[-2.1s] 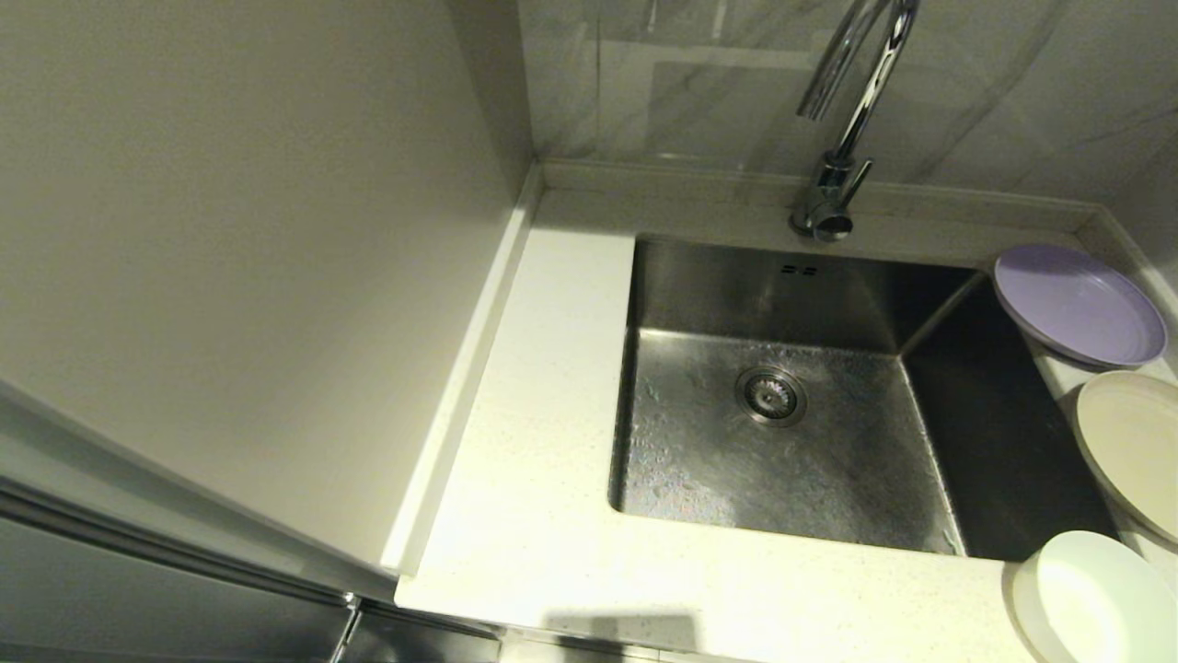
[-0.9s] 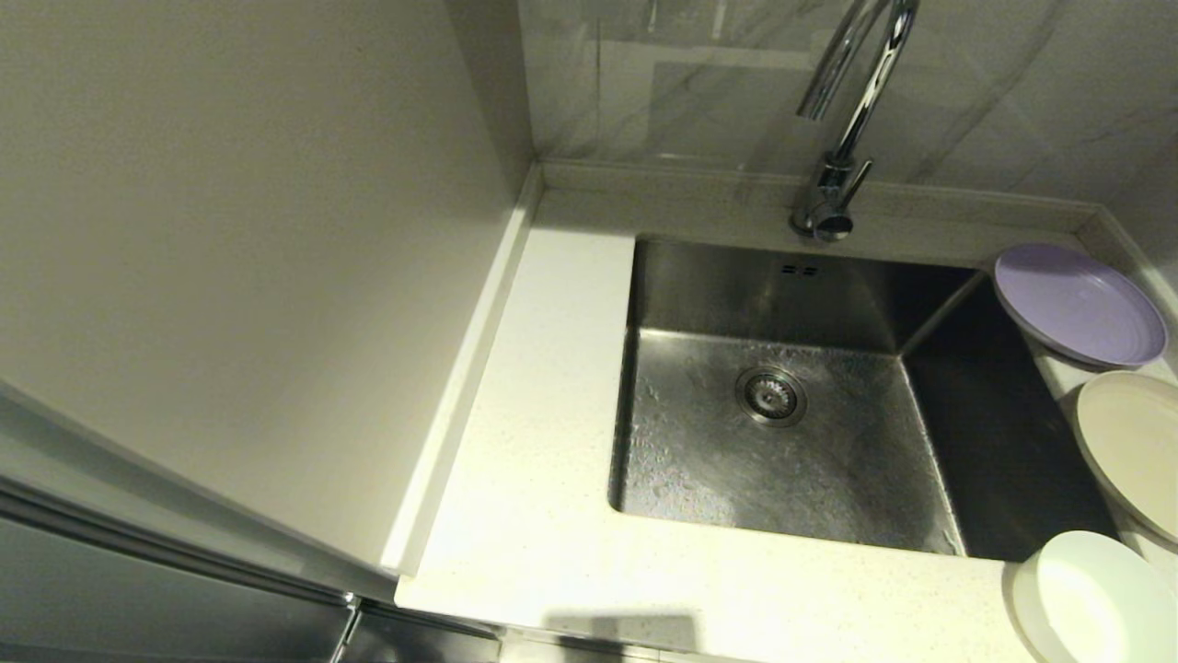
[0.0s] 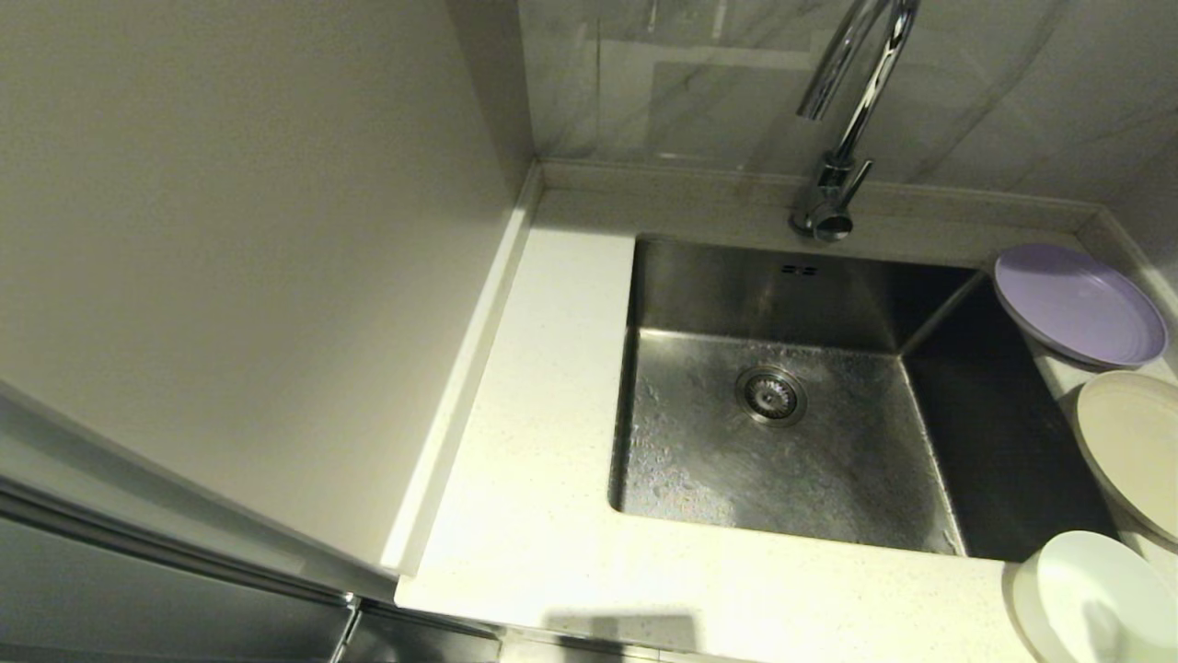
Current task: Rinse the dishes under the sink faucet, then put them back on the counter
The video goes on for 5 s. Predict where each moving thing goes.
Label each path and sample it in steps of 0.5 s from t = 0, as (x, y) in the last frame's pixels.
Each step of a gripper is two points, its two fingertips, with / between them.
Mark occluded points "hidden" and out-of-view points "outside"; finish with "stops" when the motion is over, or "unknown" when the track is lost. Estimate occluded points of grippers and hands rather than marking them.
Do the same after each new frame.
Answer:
beige plate: (1158, 457) (1158, 457) (1158, 457) (1158, 457) (1158, 457) (1158, 457) (1158, 457) (1158, 457) (1167, 450) (1174, 416) (1117, 421)
robot's right gripper: outside outside outside outside (1124, 375)/(1142, 371) (1076, 394)/(1157, 384) (1041, 414)/(1138, 412) (1048, 435)/(1123, 435) (1086, 440)/(1091, 440) (1119, 418)/(1124, 417) (1133, 394)/(1137, 393)

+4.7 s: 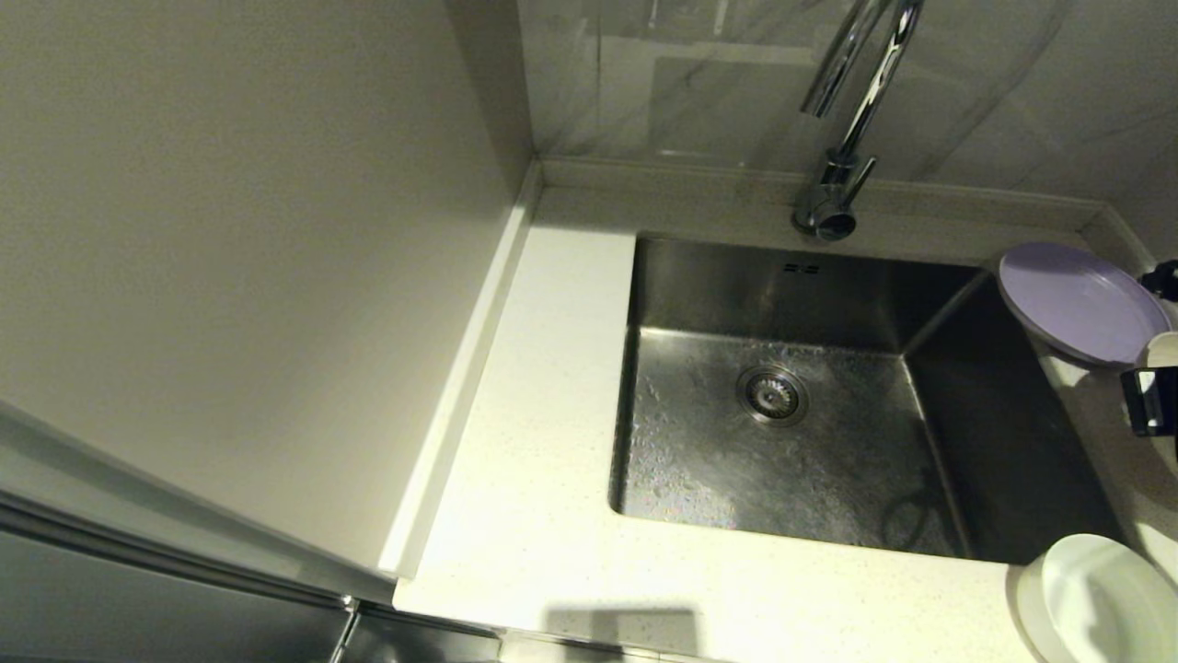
beige plate: (1176, 402) (1087, 431) (998, 460) (908, 439) (858, 416) (844, 397) (834, 405) stops
white bowl: (1101, 610) (1101, 612) (1101, 615) (1107, 627) stops
robot's right gripper: (1136, 411)/(1140, 411) (1087, 401)/(1091, 400) (955, 496)/(958, 493) (823, 453)/(825, 452) (794, 427)/(795, 426) (792, 392)/(807, 384) (812, 371)/(859, 349) (956, 321)/(992, 304) (1041, 277)/(1044, 277) (971, 266)/(1024, 241) (955, 291)/(1025, 259)

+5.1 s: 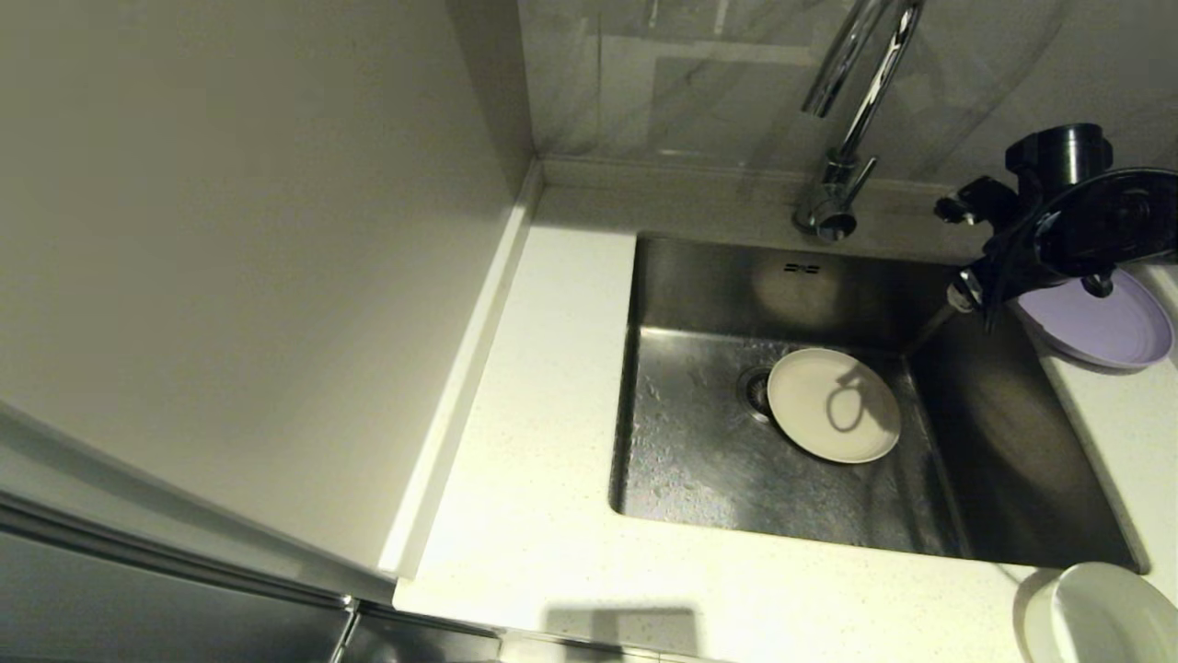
purple plate: (1082, 306) (1082, 306) (1095, 288) (1109, 262) (1093, 272) (1052, 317) (979, 349) (891, 375) (808, 395) (741, 400) (718, 382)
robot's right gripper: (957, 295)/(1029, 262) (965, 304)/(1042, 270) (998, 293)/(1020, 284) (1020, 266)/(1023, 265) (990, 271)/(993, 269) (960, 328)/(963, 326) (937, 387)/(940, 385) (867, 424)/(869, 421) (760, 432)/(761, 430) (669, 442)/(671, 440) (656, 422)/(658, 419)

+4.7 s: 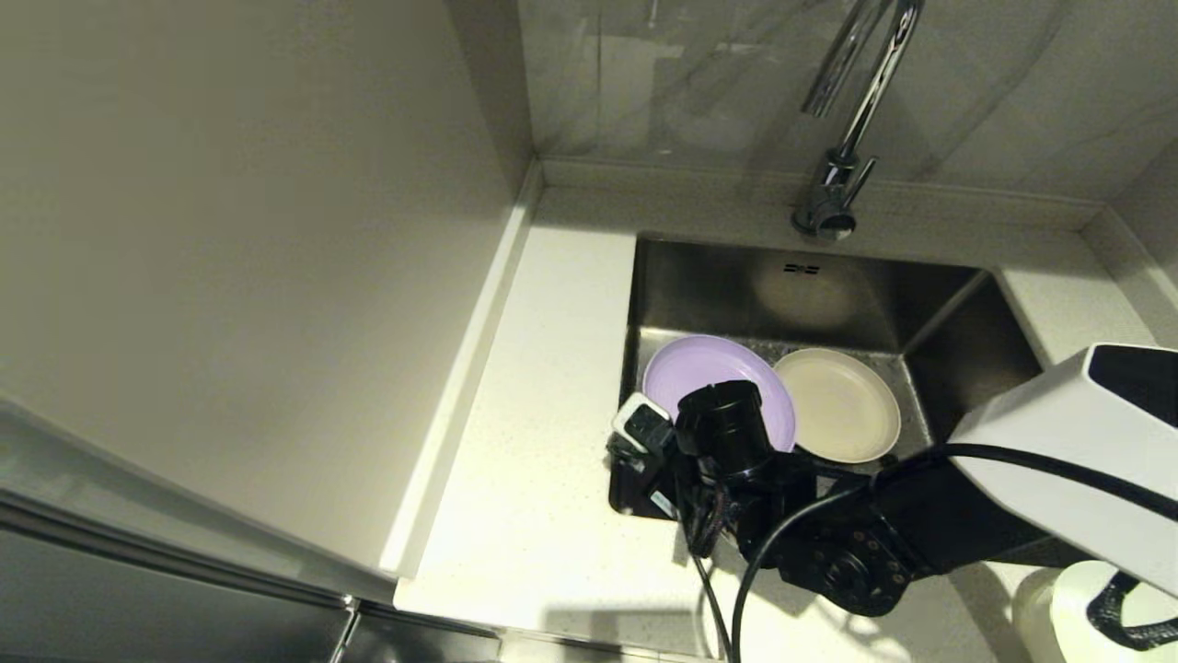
purple plate: (718, 402) (718, 372) (738, 345) (763, 340) (758, 352) (751, 363) (743, 375) stops
robot's right gripper: (661, 441)/(663, 439) (658, 406)/(659, 404) (675, 379)/(677, 377) (706, 367)/(707, 365) (693, 376)/(695, 374) (702, 380)/(704, 379) (705, 388)/(726, 368) (748, 348)/(795, 311) (1012, 348)/(1114, 302) outside outside

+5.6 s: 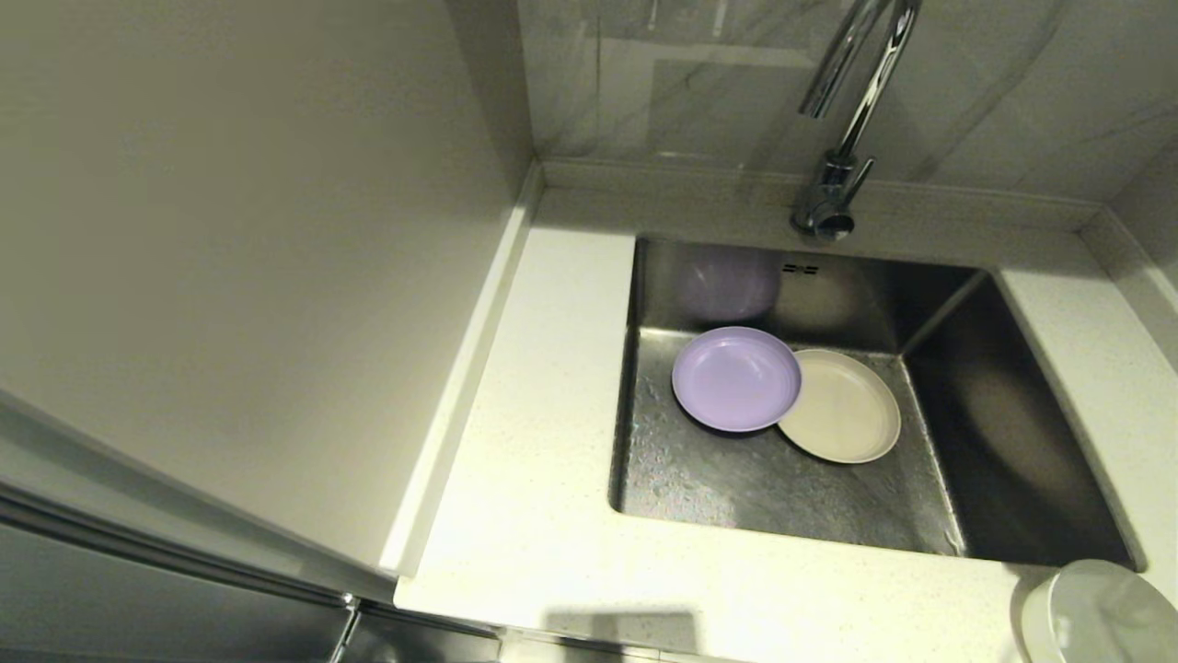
white bowl: (1110, 634) (1110, 634) (1110, 634) (1110, 634) (1110, 634) (1110, 634) (1122, 625) (1084, 461) (973, 381) (900, 363) (883, 389)
robot's right gripper: outside (1085, 649)/outside outside/(1151, 650) outside outside outside (1062, 654)/(1065, 654) (1025, 489)/(1028, 488) (919, 382)/(921, 381) (838, 388)/(840, 387) (843, 408)/(845, 407)

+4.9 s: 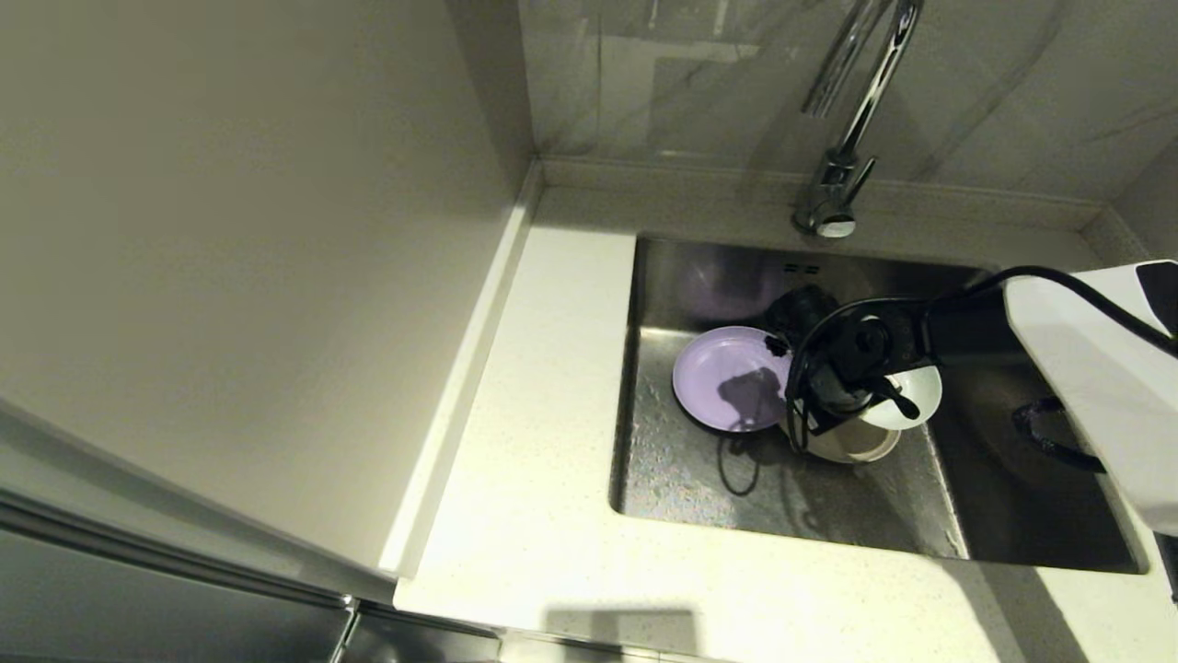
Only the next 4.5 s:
white bowl: (889, 385) (848, 412) stops
robot's right gripper: (843, 405)/(844, 404) (822, 420)/(860, 400) (854, 373)/(896, 357) (952, 244)/(954, 244) (956, 192)/(958, 194) (916, 156)/(917, 157) (909, 124)/(910, 125) (882, 141)/(883, 142) (867, 146)/(868, 147) (866, 172)/(867, 173)

